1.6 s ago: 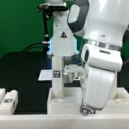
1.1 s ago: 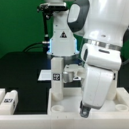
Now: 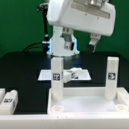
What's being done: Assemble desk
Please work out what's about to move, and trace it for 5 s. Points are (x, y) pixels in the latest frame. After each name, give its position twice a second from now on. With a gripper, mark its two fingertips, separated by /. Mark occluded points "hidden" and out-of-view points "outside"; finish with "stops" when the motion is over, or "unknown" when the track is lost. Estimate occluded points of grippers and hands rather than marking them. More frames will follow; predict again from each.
gripper: (71, 51)/(88, 53) (71, 48)/(93, 51) (55, 40)/(77, 40) (54, 42)/(76, 42) (50, 58)/(69, 58) (47, 64)/(63, 64) (48, 66)/(64, 66) (46, 70)/(60, 70) (50, 72)/(64, 74) (55, 72)/(69, 74) (57, 72)/(70, 74)

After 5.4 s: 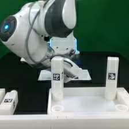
white desk leg with tags: (71, 75) (71, 75) (71, 75) (71, 75) (69, 65) (67, 56) (72, 52) (77, 47) (82, 49) (94, 52) (106, 54)
gripper: (56, 73)/(69, 76) (57, 72)/(69, 76) (60, 73)/(71, 77) (61, 73)/(72, 77) (61, 72)/(66, 74) (61, 52)/(67, 53) (68, 47)/(74, 47) (72, 42)/(80, 42) (81, 40)/(91, 41) (91, 43)/(101, 43) (102, 46)/(114, 46)

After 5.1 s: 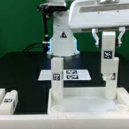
white desk leg with tags: (108, 55) (125, 62) (122, 68) (122, 74) (125, 82) (125, 83) (125, 84) (125, 85) stops
gripper: (103, 46)/(115, 46) (122, 53)/outside (121, 58)/outside (118, 66)/outside (123, 71)/outside (126, 72)/outside (123, 73)/outside (123, 76)/outside (122, 76)/outside (116, 76)/outside (110, 69)/outside

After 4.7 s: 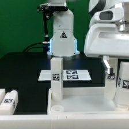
gripper: (114, 73)/outside (108, 67)/outside (116, 68)/outside (121, 70)/outside (121, 70)/outside (118, 70)/(127, 72) (118, 71)/(123, 73) (122, 69)/outside (115, 70)/outside (114, 70)/outside (118, 70)/outside

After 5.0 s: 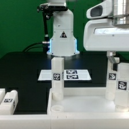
white desk leg with tags: (123, 86) (123, 86) (124, 87) (125, 87) (125, 87) (125, 87) (123, 87) (122, 87) (123, 87) stops
gripper: (118, 70)/outside (118, 70)/(124, 72) (123, 70)/(122, 73) (124, 70)/(128, 73) (120, 70)/outside (114, 71)/outside (121, 72)/outside (125, 72)/(128, 74) (127, 72)/(128, 74) (116, 72)/outside (109, 74)/outside

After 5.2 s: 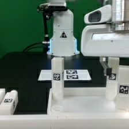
gripper: (110, 75)/outside (116, 76)/(128, 77) (119, 75)/(123, 77) (127, 75)/(127, 77) (114, 73)/outside (114, 72)/outside (122, 74)/outside (124, 74)/outside outside (121, 74)/outside (112, 73)/outside

